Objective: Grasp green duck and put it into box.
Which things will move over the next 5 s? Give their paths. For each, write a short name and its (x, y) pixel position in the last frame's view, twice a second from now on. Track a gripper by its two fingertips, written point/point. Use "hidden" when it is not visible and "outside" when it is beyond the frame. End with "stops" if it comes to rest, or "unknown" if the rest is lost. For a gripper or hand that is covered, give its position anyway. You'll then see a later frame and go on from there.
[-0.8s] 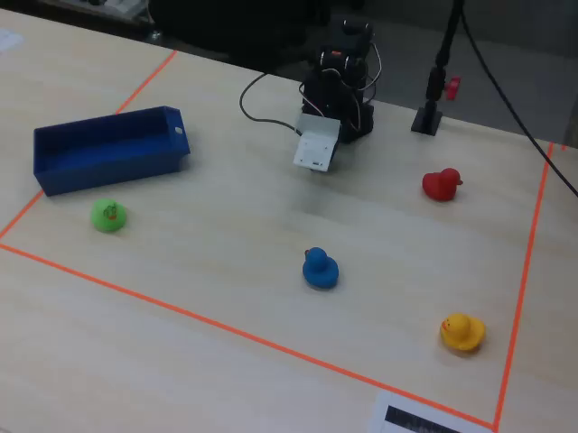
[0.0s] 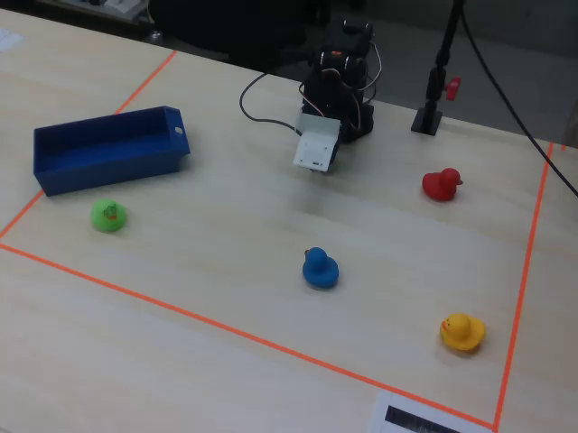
green rubber duck: (108, 215) (108, 215) (108, 215) (108, 215) (108, 215) (108, 215) (108, 215) (108, 214) (108, 214) (93, 184) (77, 154)
gripper: (316, 171)/(318, 172) (315, 171)/(318, 172) (316, 171)/(316, 171) (316, 171)/(316, 171) (267, 177)/(267, 177) (64, 143)/(71, 151) (61, 185)/(67, 199) (96, 210)/(105, 229) (101, 210)/(106, 219) (103, 209)/(105, 212) (73, 154)/(74, 156)

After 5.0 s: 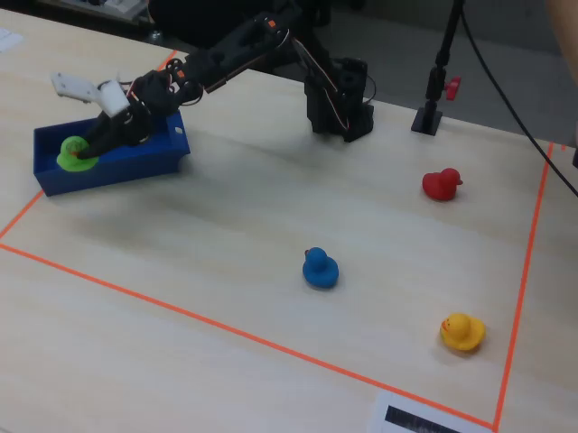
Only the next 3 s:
green rubber duck: (77, 154) (89, 156) (102, 158) (106, 159) stops
gripper: (73, 154)/(74, 156) (85, 115)/(84, 118) (96, 132)/(97, 138) (107, 131)/(108, 144) (299, 156)/(299, 156) (313, 167)/(313, 167) (315, 170)/(317, 170)

